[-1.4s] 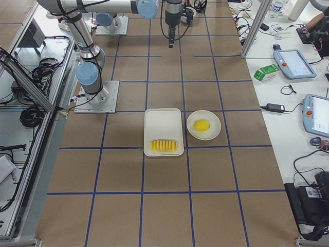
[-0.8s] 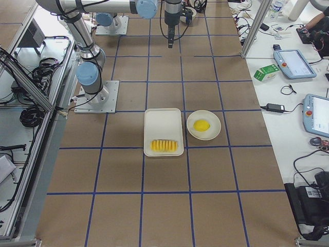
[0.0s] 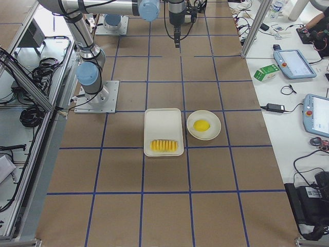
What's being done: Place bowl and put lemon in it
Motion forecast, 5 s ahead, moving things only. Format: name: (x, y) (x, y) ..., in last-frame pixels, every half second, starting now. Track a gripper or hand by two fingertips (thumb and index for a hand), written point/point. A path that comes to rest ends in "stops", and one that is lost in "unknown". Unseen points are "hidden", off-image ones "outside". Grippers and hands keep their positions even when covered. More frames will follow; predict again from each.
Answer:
yellow lemon: (202, 126) (202, 126) (202, 126) (202, 126) (202, 126) (202, 126) (202, 126) (202, 126) (199, 112) (195, 88) (190, 65)
white bowl: (187, 15) (187, 15) (187, 15) (187, 15) (188, 16) (189, 17) (189, 33) (184, 45) (181, 49) stops
white chair: (54, 23) (54, 23) (54, 23) (55, 23) (57, 23) (59, 23) (60, 28) (61, 39) (59, 54) (54, 68) (53, 80)
left gripper (near arm): (177, 48)/(177, 45) (181, 66)/(181, 63) (185, 85)/(185, 81) (190, 100)/(189, 96) (194, 112)/(194, 108) (199, 125)/(198, 120) (202, 131)/(202, 124) (203, 131)/(203, 125) (201, 117)/(200, 112) (196, 94)/(196, 89) (191, 70)/(191, 66)
right gripper (far arm): (185, 13)/(185, 11) (185, 14)/(185, 11) (185, 14)/(185, 12) (186, 14)/(186, 12) (187, 14)/(187, 12) (188, 14)/(188, 12) (188, 29)/(188, 27) (184, 41)/(184, 39) (182, 41)/(182, 39) (183, 35)/(183, 33) outside
hand of person in yellow shirt: outside outside outside outside outside outside (51, 7)/(47, 10) (51, 16)/(48, 19) (45, 32)/(42, 35) (34, 49)/(31, 52) (33, 68)/(30, 72)

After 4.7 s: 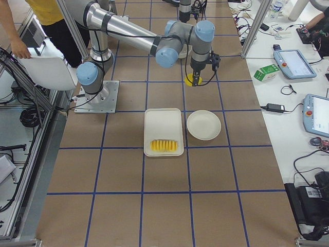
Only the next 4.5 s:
yellow lemon: (193, 80) (188, 57) (184, 41) (183, 40) (182, 43) (181, 46) (181, 48) stops
white chair: (52, 73) (53, 83) (54, 90) stops
left gripper (near arm): (195, 85)/(195, 81) (189, 62)/(189, 58) (185, 46)/(185, 42) (184, 44)/(184, 41) (183, 47)/(183, 44) (183, 50)/(183, 47) (182, 52)/(182, 48) (182, 51)/(182, 47) (181, 49)/(181, 45) (178, 45)/(178, 41)
hand of person in yellow shirt: (30, 55)/(27, 59) (34, 76)/(31, 80) (46, 76)/(44, 80) (72, 38)/(70, 41) outside outside outside outside outside outside

